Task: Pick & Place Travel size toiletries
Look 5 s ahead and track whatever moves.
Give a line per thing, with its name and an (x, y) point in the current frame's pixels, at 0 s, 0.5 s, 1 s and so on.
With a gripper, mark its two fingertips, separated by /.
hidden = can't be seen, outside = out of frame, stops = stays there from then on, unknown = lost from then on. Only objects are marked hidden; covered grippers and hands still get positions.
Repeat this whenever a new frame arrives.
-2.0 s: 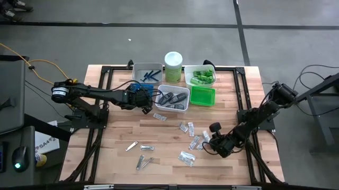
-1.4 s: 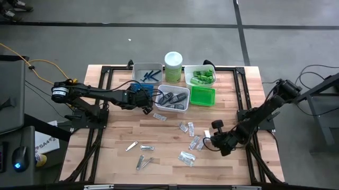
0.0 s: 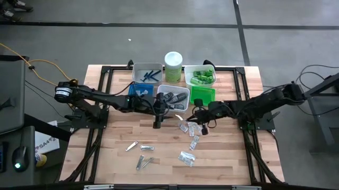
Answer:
small clear sachet: (180, 117) (175, 116) (175, 114) (173, 113) (169, 113) (164, 112) (154, 105) (145, 99) hidden hidden hidden
robot's left gripper: (174, 109)/(173, 117) (174, 109)/(173, 120) (175, 109)/(175, 119) (176, 112)/(176, 117) (176, 115)/(175, 115) (168, 108)/(168, 108) (148, 95)/(148, 95) (141, 93)/(141, 94) (140, 92)/(141, 95) (143, 95)/(145, 98) (143, 95)/(145, 98)
robot's right gripper: (186, 121)/(186, 121) (181, 118)/(181, 118) (180, 117)/(180, 117) (180, 116)/(180, 116) (180, 115)/(180, 115) (184, 113)/(184, 106) (186, 113)/(186, 105) (186, 113)/(186, 106) (189, 116)/(190, 109) (197, 122)/(196, 116) (195, 126)/(194, 119)

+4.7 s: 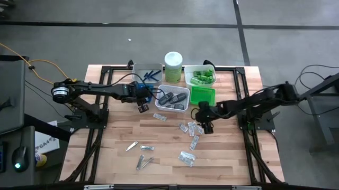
small clear sachet: (198, 127) (198, 126) (199, 124) (199, 123) (199, 123) (191, 116) (182, 107) (176, 98) (174, 98) (173, 97) (172, 97)
robot's left gripper: (143, 95)/(145, 98) (143, 95)/(145, 99) (143, 96)/(145, 100) (144, 96)/(146, 100) (144, 96)/(146, 100) (147, 97)/(149, 101) (166, 97)/(166, 100) (173, 94)/(174, 101) (173, 92)/(174, 101) (173, 92)/(175, 100) (174, 96)/(174, 96)
robot's right gripper: (197, 124)/(196, 118) (195, 126)/(194, 121) (195, 124)/(195, 124) (196, 120)/(196, 120) (196, 119)/(196, 119) (192, 118)/(192, 118) (182, 103)/(182, 103) (179, 95)/(179, 95) (176, 95)/(176, 95) stops

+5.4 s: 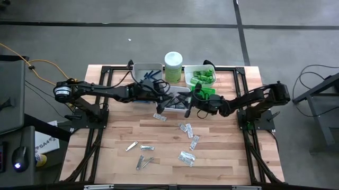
small clear sachet: (169, 96) hidden (144, 94) stops
small clear sachet: (183, 127) (183, 127) (183, 127) (183, 127) (183, 127) (183, 127) (183, 128) (180, 130) (171, 128) (155, 119) (143, 121)
robot's left gripper: (172, 97)/(172, 97) (150, 92)/(150, 92) (140, 91)/(141, 93) (139, 90)/(141, 94) (143, 99)/(144, 104) (144, 106)/(145, 110) (144, 109)/(145, 113) (143, 108)/(145, 113) (137, 108)/(139, 113) (139, 112)/(140, 117) (141, 115)/(142, 121)
robot's right gripper: (176, 96)/(177, 93) (181, 99)/(185, 91) (182, 100)/(185, 92) (184, 111)/(186, 103) (182, 128)/(182, 120) (180, 127)/(180, 119) (179, 125)/(180, 120) (178, 125)/(178, 125) (177, 127)/(177, 127) (157, 115)/(157, 115) (144, 117)/(144, 117)

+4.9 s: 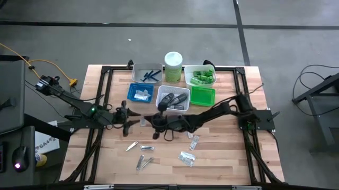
small clear sachet: (143, 121) (144, 121) (142, 123) (141, 122) (141, 122) (140, 121) (140, 120) (140, 110) (139, 99) (142, 96) (142, 96)
robot's left gripper: (141, 115)/(142, 120) (141, 117)/(141, 127) (141, 114)/(142, 124) (142, 119)/(142, 124) (142, 122)/(142, 122) (141, 121)/(141, 122) (141, 120)/(141, 120) (141, 109)/(141, 109) (137, 95)/(137, 95) (138, 91)/(139, 93) (135, 89)/(138, 93)
robot's right gripper: (144, 117)/(144, 117) (146, 116)/(146, 116) (142, 123)/(142, 123) (141, 123)/(141, 123) (142, 123)/(142, 123) (141, 124)/(142, 118) (144, 123)/(146, 113) (152, 118)/(156, 108) (154, 118)/(159, 108) (156, 117)/(161, 107) (158, 117)/(163, 108)

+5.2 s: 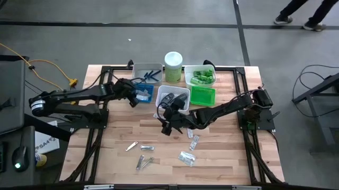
robot's left gripper: (135, 90)/(138, 94) (139, 95)/(141, 100) (140, 99)/(142, 103) (140, 101)/(142, 106) (140, 103)/(142, 107) (142, 108)/(143, 113) (141, 116)/(142, 122) (140, 121)/(140, 126) stops
robot's right gripper: (158, 117)/(163, 108) (159, 119)/(163, 110) (159, 122)/(163, 112) (161, 126)/(165, 116) (163, 130)/(167, 120) (184, 141)/(188, 132) (190, 135)/(192, 126) (190, 134)/(190, 125) (190, 134)/(190, 129) (186, 132)/(186, 132) (159, 127)/(159, 127)

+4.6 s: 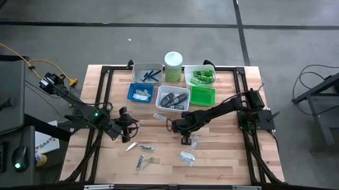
small clear sachet: hidden hidden (147, 121) (146, 122) (144, 124) (144, 125) (144, 125) (144, 126) (143, 121) (141, 106) (140, 97)
robot's left gripper: (139, 122)/(139, 127) (140, 122)/(141, 128) (143, 119)/(144, 128) (143, 117)/(145, 128) (145, 119)/(145, 129) (145, 124)/(145, 127) (145, 126)/(145, 126) (145, 127)/(145, 127) (144, 122)/(144, 122) (141, 103)/(141, 103) (139, 96)/(139, 96)
robot's right gripper: (183, 132)/(183, 131) (155, 125)/(155, 125) (149, 121)/(149, 121) (146, 123)/(146, 123) (145, 124)/(145, 124) (145, 124)/(145, 124) (145, 124)/(145, 124) (145, 127)/(145, 121) (147, 124)/(149, 114) (151, 117)/(154, 108) (152, 117)/(155, 108)

